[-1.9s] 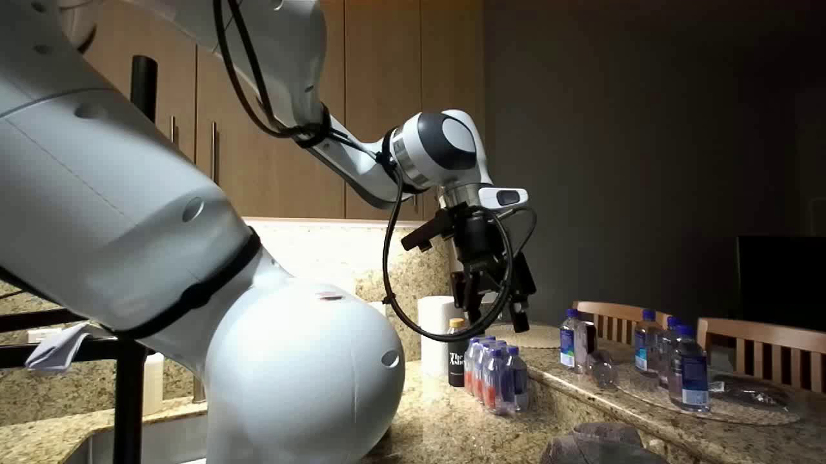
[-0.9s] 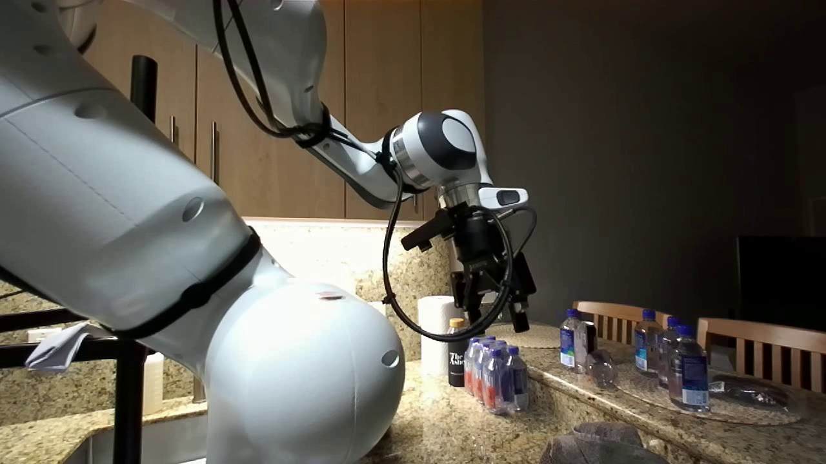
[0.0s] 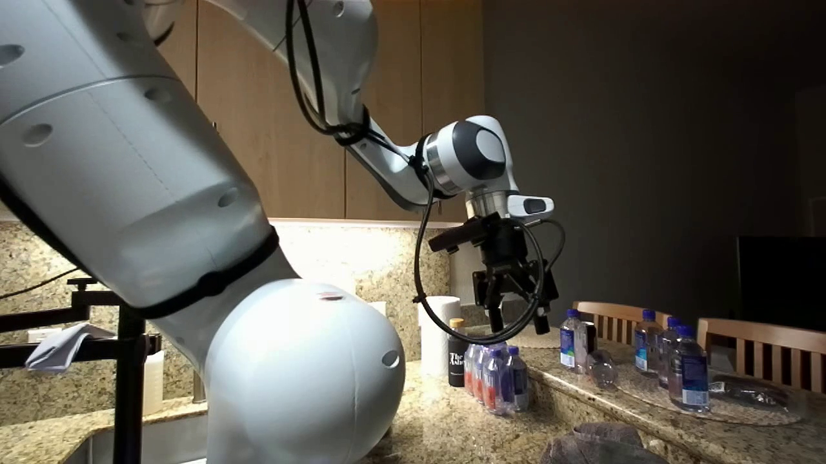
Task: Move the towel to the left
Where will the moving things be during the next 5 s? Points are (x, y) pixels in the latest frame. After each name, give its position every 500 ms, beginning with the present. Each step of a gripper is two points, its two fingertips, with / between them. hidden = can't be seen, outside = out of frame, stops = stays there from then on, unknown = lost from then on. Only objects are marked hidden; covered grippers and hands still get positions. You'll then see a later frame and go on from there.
gray towel: (601, 450) (601, 450) (601, 450) (601, 450) (601, 450) (601, 450) (601, 450) (602, 449) (609, 440) (620, 416) (617, 392)
gripper: (542, 332)/(501, 332) (570, 343)/(528, 338) (586, 363)/(545, 354) (601, 394)/(560, 381) (609, 434)/(565, 418) outside/(565, 450) outside outside (613, 431)/(607, 431) (606, 377)/(601, 377) (590, 323)/(586, 324)

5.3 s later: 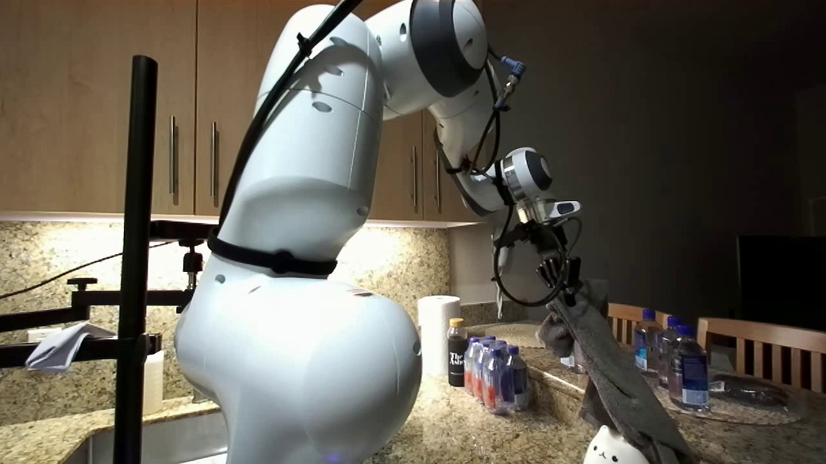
gray towel: (612, 380) (572, 363) (547, 356) (537, 380) (525, 390) (513, 401) (503, 410) (496, 418) (489, 426) stops
gripper: (572, 305)/(569, 305) (543, 280)/(541, 280) (521, 280)/(519, 280) (504, 300)/(503, 300) (495, 326)/(494, 326) (482, 343)/(482, 343) (472, 363)/(472, 363) (463, 382)/(463, 381) (452, 398)/(452, 397) (450, 398)/(451, 393) (451, 384)/(453, 376)

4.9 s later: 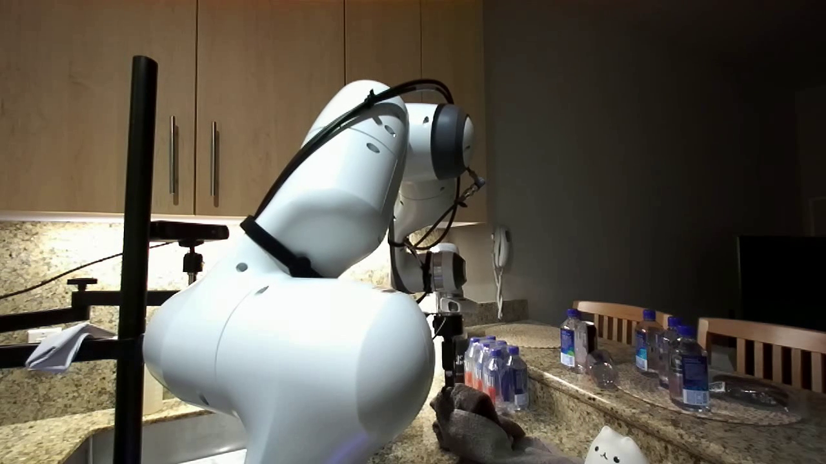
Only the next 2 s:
gripper: (451, 385)/(453, 378) (453, 374)/(453, 367) (459, 364)/(450, 358) (470, 354)/(454, 351) (475, 353)/(457, 350)

